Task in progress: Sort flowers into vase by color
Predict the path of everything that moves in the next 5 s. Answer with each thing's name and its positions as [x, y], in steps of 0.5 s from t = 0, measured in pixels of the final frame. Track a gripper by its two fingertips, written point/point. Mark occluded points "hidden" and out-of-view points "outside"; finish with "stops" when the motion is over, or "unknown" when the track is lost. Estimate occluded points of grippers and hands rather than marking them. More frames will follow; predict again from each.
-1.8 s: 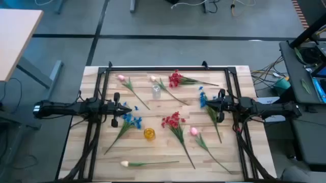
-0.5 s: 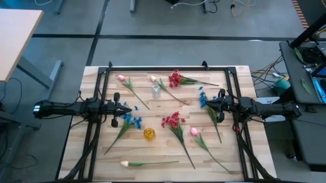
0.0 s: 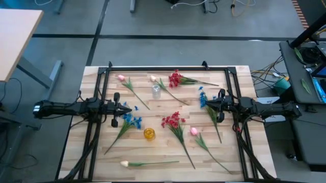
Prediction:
red flower bunch: [176, 130] [176, 130] [176, 130] [176, 130] [176, 130] [176, 130] [176, 130] [176, 130] [176, 130] [176, 130] [169, 115]
robot's left gripper: [132, 111]/[132, 111] [129, 105]/[129, 105] [123, 100]/[123, 100] [124, 98]/[124, 98] [127, 93]/[127, 93] [134, 104]/[134, 104] [133, 112]/[133, 112] [132, 118]/[132, 118] stops
robot's right gripper: [204, 104]/[204, 103] [204, 104]/[204, 103] [204, 103]/[204, 103] [202, 105]/[202, 104] [197, 106]/[197, 106] [193, 115]/[193, 115] [191, 124]/[191, 124] [183, 131]/[186, 128] [176, 138]/[182, 131] [177, 134]/[179, 131] [176, 130]/[176, 130]

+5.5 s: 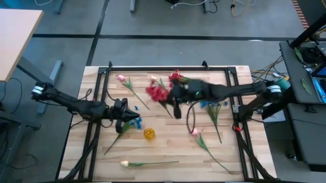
red flower bunch: [159, 96] [170, 67] [164, 63] [164, 68] [163, 73] [163, 75] stops
blue flower bunch: [126, 126] [126, 126] [126, 126] [126, 126] [126, 126] [126, 126] [126, 126] [126, 126] [126, 126] [125, 124] [133, 116]
robot's left gripper: [140, 116]/[140, 116] [129, 117]/[129, 117] [127, 124]/[127, 124] [126, 124]/[126, 124] [126, 124]/[126, 124] [127, 123]/[127, 123] [124, 123]/[126, 125] [118, 125]/[125, 130] [120, 128]/[125, 132] [122, 130]/[122, 130] [133, 123]/[133, 123]
robot's right gripper: [158, 101]/[158, 100] [164, 68]/[165, 68] [159, 66]/[159, 66] [158, 69]/[158, 67] [157, 76]/[160, 69] [162, 84]/[165, 75] [175, 92]/[179, 84] [180, 96]/[185, 88] [180, 97]/[185, 89] [180, 101]/[184, 93] [181, 107]/[183, 97]

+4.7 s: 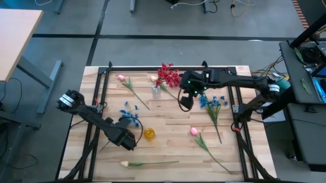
blue flower bunch: [124, 123] [140, 112] [160, 130] [166, 123] [166, 115] [168, 101] [171, 84] [172, 79] [170, 79] stops
robot's left gripper: [120, 128]/[120, 128] [137, 117]/[137, 117] [156, 130]/[156, 130] [160, 125]/[160, 125] [162, 121]/[162, 121] [157, 110]/[158, 118] [144, 88]/[150, 98] [143, 90]/[147, 101] [145, 87]/[148, 97] [146, 86]/[150, 95] [147, 84]/[152, 95]
robot's right gripper: [180, 103]/[184, 94] [175, 112]/[175, 100] [165, 122]/[162, 110] [159, 127]/[156, 113] [156, 126]/[153, 113] [154, 111]/[154, 111] [163, 79]/[163, 79] [163, 83]/[163, 83] [161, 85]/[161, 84] stops

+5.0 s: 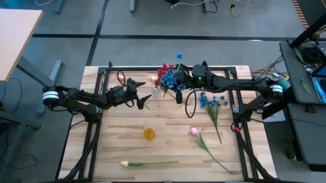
red flower bunch: [164, 76] [164, 76] [164, 76] [164, 75] [163, 75] [160, 72] [158, 71] [160, 71] [160, 71] stops
blue flower bunch: [169, 79] [169, 79] [169, 79] [168, 80] [167, 78] [166, 76] [165, 74] [165, 72] [164, 72] [163, 74] [161, 76]
robot's left gripper: [147, 84]/[152, 95] [150, 87]/[155, 98] [151, 86]/[156, 96] [155, 85]/[159, 94] [155, 87]/[159, 94] stops
robot's right gripper: [161, 85]/[161, 85] [161, 85]/[161, 85] [160, 85]/[160, 85] [159, 85]/[159, 85] [158, 83]/[158, 83] [157, 75]/[157, 75] [156, 74]/[156, 74] [156, 73]/[156, 72] [155, 74]/[155, 74] [155, 76]/[155, 75] [158, 81]/[161, 76]

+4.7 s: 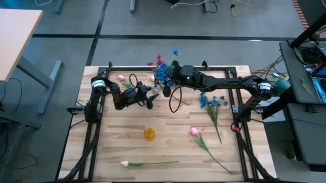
blue flower bunch: [162, 74] [160, 77] [157, 79] [157, 80] stops
robot's left gripper: [155, 88]/[158, 94] [155, 88]/[158, 94] [155, 88]/[158, 94] [155, 88]/[158, 94] [155, 88]/[158, 94] [154, 88]/[158, 95] [148, 87]/[152, 95] [139, 85]/[143, 93] [138, 85]/[141, 94] [137, 84]/[139, 93] [136, 84]/[138, 94]
robot's right gripper: [155, 77]/[157, 74] [159, 82]/[161, 77] [158, 81]/[158, 81] [157, 83]/[157, 82] [157, 84]/[159, 80] [163, 86]/[166, 80] [178, 93]/[182, 87] [181, 99]/[184, 93] [172, 98]/[176, 93] [174, 98]/[176, 96] [177, 96]/[177, 96]

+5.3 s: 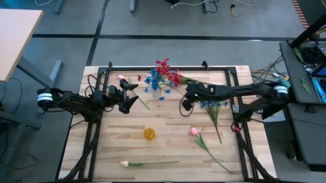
cream tulip: [170, 85] [175, 101] [161, 122] [147, 122] [143, 112] [143, 111] [145, 109] [149, 106] [148, 106] [147, 107] [145, 107]
robot's left gripper: [139, 86]/[139, 96] [139, 86]/[139, 97] [140, 98]/[136, 111] [154, 106]/[150, 120] [163, 110]/[159, 123] [160, 117]/[159, 120] [160, 118]/[160, 118] [155, 118]/[155, 118] [146, 117]/[146, 117] [149, 118]/[149, 119] [149, 120]/[148, 124]
robot's right gripper: [185, 96]/[185, 96] [191, 112]/[191, 112] [186, 128]/[186, 128] [170, 126]/[170, 126] [165, 120]/[165, 120] [165, 118]/[165, 118] [165, 119]/[165, 115] [174, 118]/[173, 109] stops

